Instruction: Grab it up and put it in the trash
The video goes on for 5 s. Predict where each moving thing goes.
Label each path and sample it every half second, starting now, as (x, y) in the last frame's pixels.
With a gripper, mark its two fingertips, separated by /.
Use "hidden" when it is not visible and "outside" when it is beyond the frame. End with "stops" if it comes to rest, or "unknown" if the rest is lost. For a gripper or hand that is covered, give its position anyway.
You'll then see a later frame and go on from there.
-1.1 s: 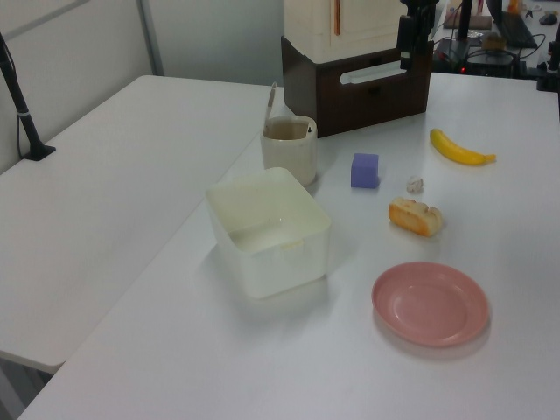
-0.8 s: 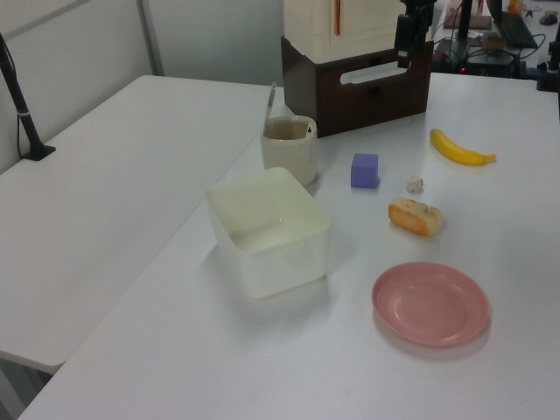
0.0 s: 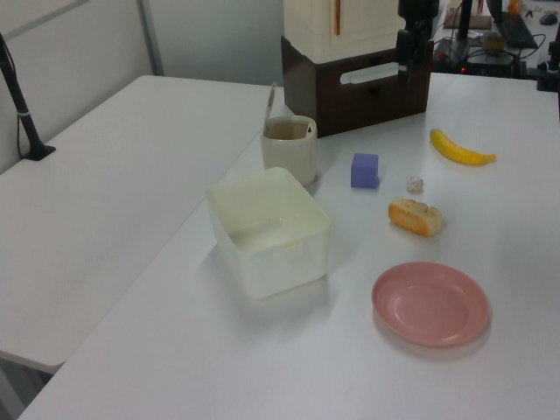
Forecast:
crumpled white paper ball: (415, 185) (415, 185) (415, 185) (415, 185) (415, 184) (410, 172) (375, 141) (329, 104) (304, 99) hidden hidden
gripper: (416, 66)/(402, 81) (407, 98)/(395, 115) (421, 137)/(412, 161) (421, 161)/(415, 187) (420, 165)/(413, 189) (417, 176)/(415, 183) (375, 143)/(372, 147) (327, 98)/(321, 99) (304, 95)/(290, 94) (327, 98)/(296, 106) (410, 55)/(397, 73)

